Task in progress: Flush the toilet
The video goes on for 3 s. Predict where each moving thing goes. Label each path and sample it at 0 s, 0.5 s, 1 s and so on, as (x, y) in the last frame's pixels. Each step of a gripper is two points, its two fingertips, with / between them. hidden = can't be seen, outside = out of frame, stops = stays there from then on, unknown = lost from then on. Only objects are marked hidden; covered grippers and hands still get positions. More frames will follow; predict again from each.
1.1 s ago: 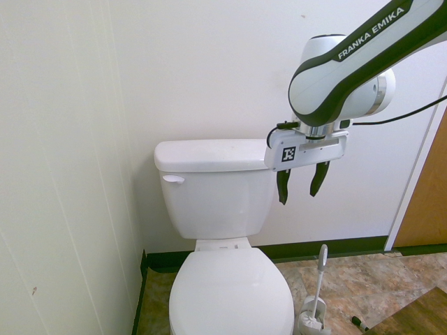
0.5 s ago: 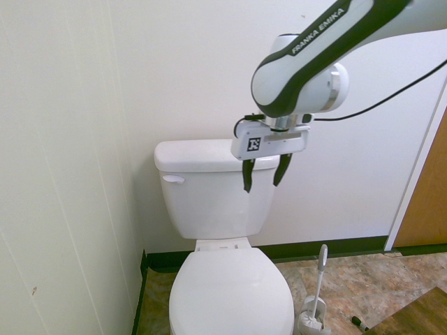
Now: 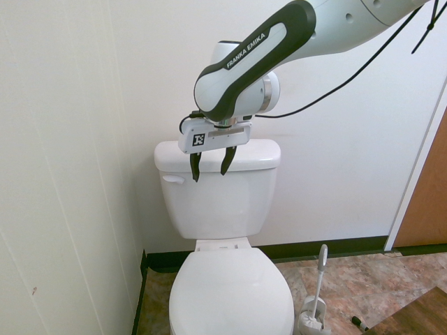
robot gripper: (196, 181)/(223, 174) (188, 179)/(214, 174) (171, 178)/(187, 174) (170, 177)/(176, 175) (171, 178)/(172, 178) (171, 183)/(172, 182) (171, 185)/(172, 184)

